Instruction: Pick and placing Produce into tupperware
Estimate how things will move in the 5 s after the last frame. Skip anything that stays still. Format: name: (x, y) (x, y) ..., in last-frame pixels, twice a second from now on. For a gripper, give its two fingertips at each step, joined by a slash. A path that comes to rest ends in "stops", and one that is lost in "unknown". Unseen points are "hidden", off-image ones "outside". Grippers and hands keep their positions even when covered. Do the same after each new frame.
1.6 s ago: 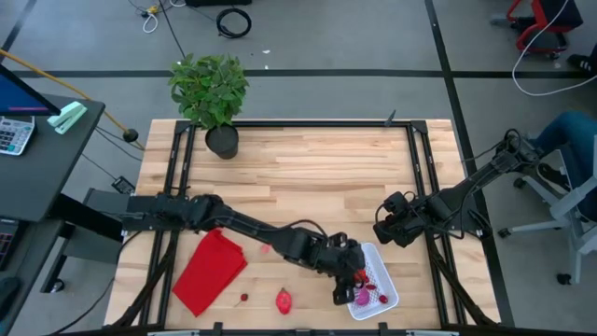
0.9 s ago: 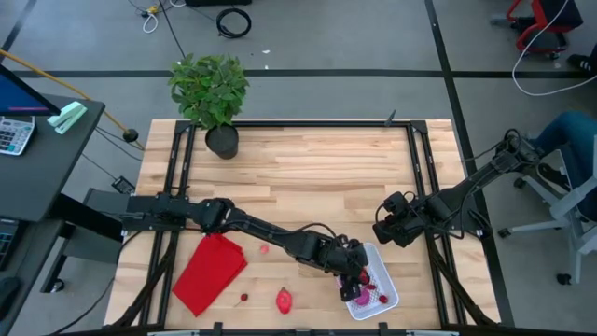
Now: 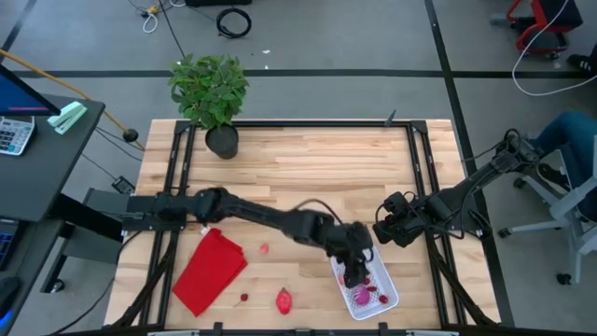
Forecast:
robot's left gripper: (365, 259)/(369, 273) (325, 236)/(329, 248) (279, 245)/(281, 258) (249, 287)/(253, 301) (238, 321)/(246, 332) (230, 301)/(238, 311) (230, 301)/(237, 311) (233, 304)/(240, 314) (232, 305)/(238, 314) (236, 306)/(238, 309) (248, 298)/(248, 298)
robot's right gripper: (383, 222)/(384, 222) (368, 230)/(371, 227) (343, 223)/(345, 217) stops

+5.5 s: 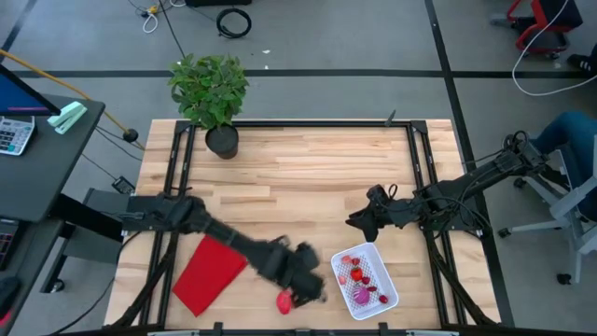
robot's left gripper: (296, 271)/(296, 271) (354, 269)/(354, 269) (351, 275)/(351, 275) (350, 271)/(351, 274) (350, 268)/(352, 274) (296, 249)/(299, 262) (263, 253)/(266, 266) (247, 238)/(252, 248) (262, 244)/(268, 249) stops
robot's right gripper: (346, 222)/(349, 217) (364, 232)/(369, 227) (369, 229)/(374, 225) (369, 229)/(374, 225) (369, 230)/(374, 225) (366, 231)/(371, 225) (365, 229)/(370, 224) (365, 228)/(370, 223) (364, 226)/(369, 221) (361, 222)/(366, 217) (361, 222)/(366, 217)

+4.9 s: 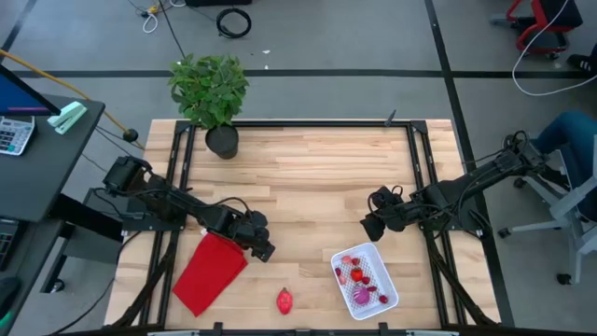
small pink fruit: hidden hidden hidden hidden hidden hidden hidden (344, 251) hidden hidden (348, 275)
robot's left gripper: (258, 243)/(269, 251) (260, 242)/(270, 249) (261, 242)/(271, 248) (263, 248)/(273, 253) (265, 250)/(269, 252) (308, 247)/(309, 248) (333, 226)/(333, 228) (351, 263)/(352, 265) (352, 274)/(353, 277) (353, 268)/(357, 278) (354, 253)/(356, 261)

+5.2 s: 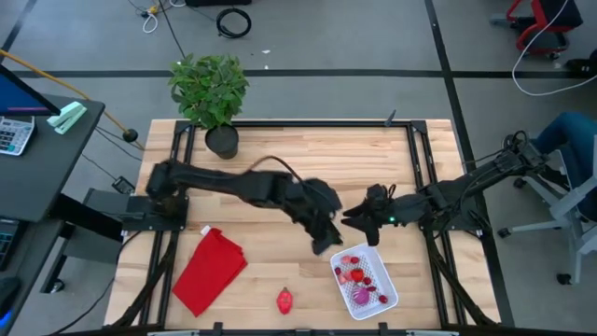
large red fruit: (284, 301) (284, 301) (284, 301) (284, 301) (284, 301) (283, 299) hidden hidden hidden hidden (289, 255)
robot's left gripper: (341, 237)/(344, 244) (295, 179)/(298, 186) (258, 159)/(260, 166) (254, 159)/(255, 167) (254, 157)/(255, 165) (253, 157)/(254, 164) (252, 157)/(253, 165) stops
robot's right gripper: (342, 222)/(344, 215) (323, 242)/(318, 228) (285, 269)/(280, 250) (293, 300)/(280, 286) (288, 314)/(274, 302) (288, 312)/(274, 301) (283, 302)/(270, 289) (276, 289)/(267, 273) (270, 262)/(270, 245) (267, 247)/(273, 233) (270, 258)/(278, 244)

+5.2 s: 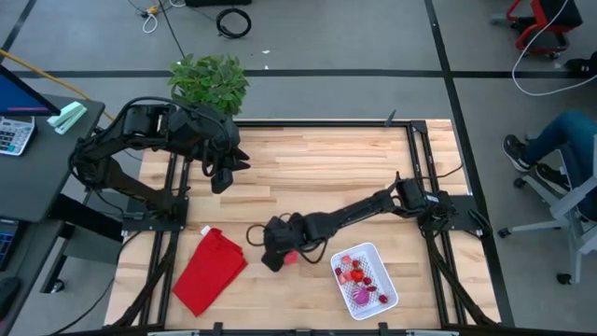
large red fruit: (289, 255) (293, 258) hidden hidden hidden hidden hidden hidden hidden hidden (374, 290)
robot's right gripper: (271, 252)/(280, 239) (278, 266)/(283, 251) (283, 273)/(284, 256) (289, 274)/(285, 257) (289, 271)/(286, 254) (293, 270)/(291, 254) (294, 266)/(295, 251) (315, 259)/(321, 247) (357, 282)/(367, 270) (359, 284)/(368, 271) (359, 299)/(371, 287)

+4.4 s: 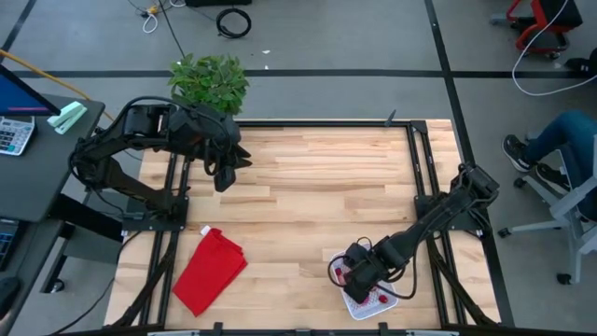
robot's left gripper: (250, 156)/(252, 164) (250, 155)/(251, 163) (244, 157)/(245, 164) (146, 124)/(144, 131) (138, 136)/(136, 142) (208, 153)/(207, 157) (189, 145)/(188, 149) (179, 141)/(178, 146) (163, 138)/(163, 143) (186, 145)/(186, 150) (217, 159)/(217, 163)
robot's right gripper: (359, 284)/(369, 272) (358, 295)/(370, 282) (354, 264)/(355, 247) (405, 208)/(394, 188) (402, 214)/(388, 196) (363, 217)/(353, 204) (385, 217)/(372, 204) (387, 212)/(375, 197) (403, 206)/(389, 191) (391, 199)/(382, 184) (380, 205)/(374, 192)

